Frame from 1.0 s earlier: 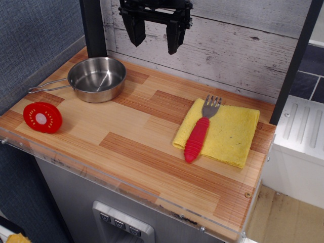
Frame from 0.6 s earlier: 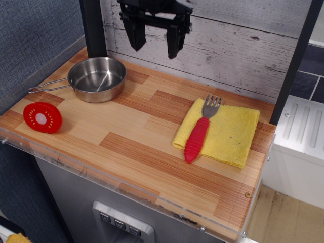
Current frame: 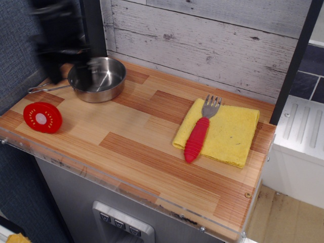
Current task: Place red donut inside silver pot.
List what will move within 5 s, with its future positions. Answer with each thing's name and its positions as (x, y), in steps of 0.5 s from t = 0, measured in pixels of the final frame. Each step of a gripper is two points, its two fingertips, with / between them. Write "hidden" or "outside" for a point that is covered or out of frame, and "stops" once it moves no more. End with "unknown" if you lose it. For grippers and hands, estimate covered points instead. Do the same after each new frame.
red toy tomato slice: (43, 117) (43, 117) (39, 117) (33, 120) (33, 123) (70, 102) (107, 76) (106, 77) (104, 78) (107, 83) (107, 83)
black robot gripper: (56, 84)/(87, 89) (36, 102)/(56, 111) (34, 110)/(52, 120) (32, 117)/(50, 127) (33, 119)/(44, 127) (68, 98)/(82, 105) (102, 73)/(115, 79) (100, 71)/(118, 75) (98, 68)/(120, 72) (94, 66)/(122, 70) (106, 60)/(138, 69)

